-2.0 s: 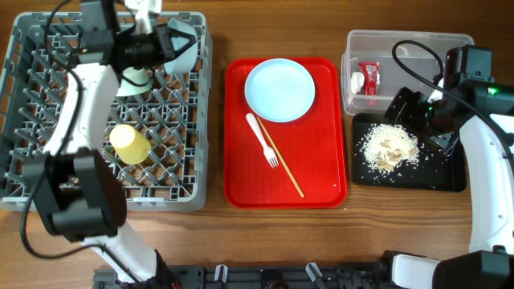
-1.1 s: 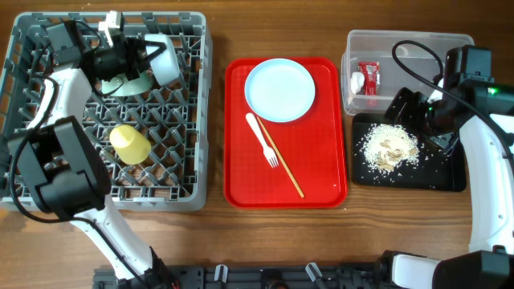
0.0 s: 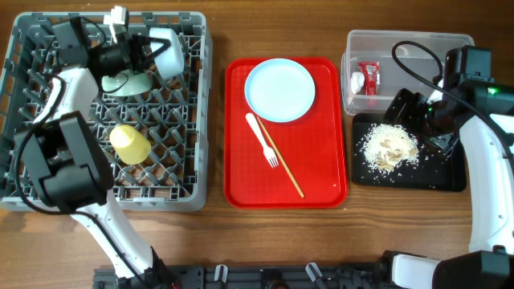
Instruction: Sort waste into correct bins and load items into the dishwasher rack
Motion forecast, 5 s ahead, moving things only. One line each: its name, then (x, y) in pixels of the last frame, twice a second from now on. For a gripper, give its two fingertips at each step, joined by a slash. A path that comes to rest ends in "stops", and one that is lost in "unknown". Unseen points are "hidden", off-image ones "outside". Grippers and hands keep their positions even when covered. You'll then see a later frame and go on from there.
light blue bowl: (168, 53) (158, 56) (153, 60) (153, 64) (153, 67) stops
robot's left gripper: (171, 45)/(171, 45) (157, 53)/(152, 38) (128, 43)/(129, 25) (147, 56)/(165, 36) (228, 99)/(266, 92) (241, 141)/(277, 127) (245, 159)/(280, 146) (242, 164)/(276, 151) (245, 166)/(266, 158) (252, 162)/(263, 158) (250, 162)/(265, 157)

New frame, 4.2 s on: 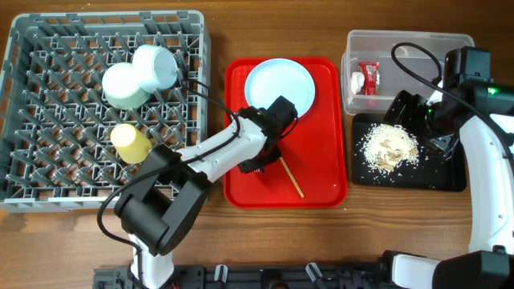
white plastic fork: (254, 144) (254, 144) (254, 144) (254, 144) (250, 139) (248, 138) (248, 138) (248, 138) (247, 139) (237, 130) (206, 116)
robot's left gripper: (249, 164)/(262, 159) (251, 162)/(264, 157) (250, 163)/(265, 158) (253, 161)/(261, 159) (251, 150)/(256, 149) (242, 138)/(256, 137) (246, 145)/(261, 142) (245, 144)/(253, 142) (248, 143)/(249, 143) (245, 137)/(245, 137) (198, 112)/(199, 112)

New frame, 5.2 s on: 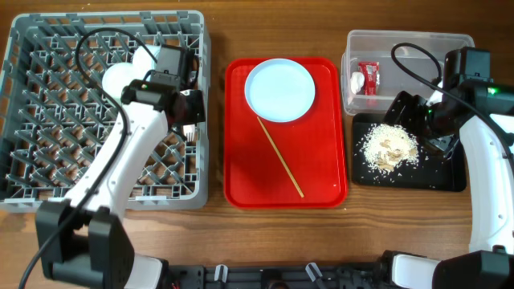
white plastic fork: (190, 111) (187, 120) hidden (186, 123) stops
wooden chopstick: (280, 157) (280, 157) (280, 157) (280, 157) (275, 157) (268, 157) (259, 148) (202, 106) (182, 104) hidden hidden
robot's left gripper: (188, 112)/(188, 112) (184, 110)/(201, 108) (251, 139)/(270, 132) (273, 160)/(289, 155) (266, 164)/(275, 161) (269, 161)/(269, 161) (258, 145)/(258, 145) (191, 98)/(191, 98) (179, 100)/(184, 100) (205, 88)/(230, 89) (268, 96)/(291, 104)

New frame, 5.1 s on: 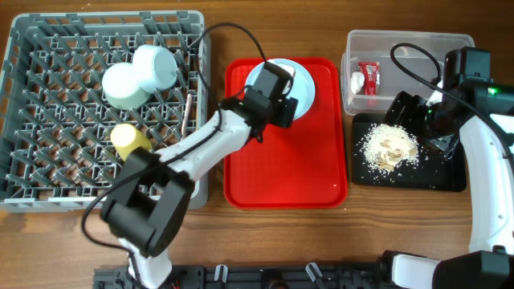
light blue plate: (279, 90) (281, 94) (284, 103) (284, 104) (284, 104) (271, 108) (270, 101) (246, 66) (201, 52) (192, 62) (194, 65)
robot's left gripper: (270, 99)/(293, 108) (268, 121)/(284, 128) (268, 121)/(287, 129) (283, 112)/(305, 130) (287, 128)/(300, 140) (292, 134)/(292, 134) (296, 124)/(296, 124) (278, 82)/(278, 82) (205, 44)/(205, 44) (197, 52)/(197, 52) (181, 61)/(204, 49)

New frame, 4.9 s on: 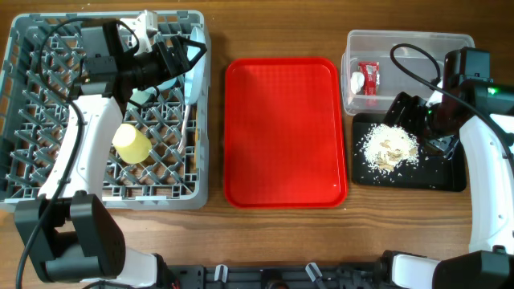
robot's left gripper: (182, 60)/(205, 49) (149, 91)/(183, 76) (139, 139)/(179, 125) (156, 138)/(198, 131) (141, 157)/(186, 154) (142, 167)/(187, 164) stops
robot's right gripper: (385, 121)/(423, 144) (364, 90)/(401, 103) (328, 98)/(367, 100) (345, 125)/(387, 125) (371, 140)/(418, 143) (369, 140)/(415, 143) (380, 138)/(428, 141) (381, 142)/(426, 143) (356, 152)/(401, 144) stops

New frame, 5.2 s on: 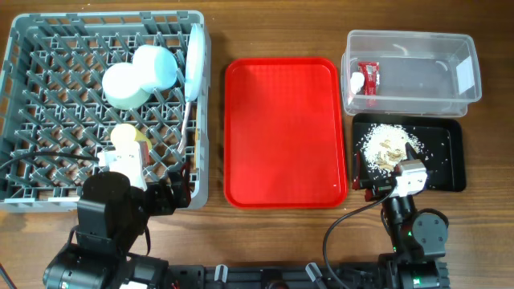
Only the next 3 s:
robot's left gripper: (142, 168)/(187, 164) (142, 168)/(187, 164) (133, 162)/(177, 155) (135, 152)/(175, 149) (138, 151)/(180, 152) stops

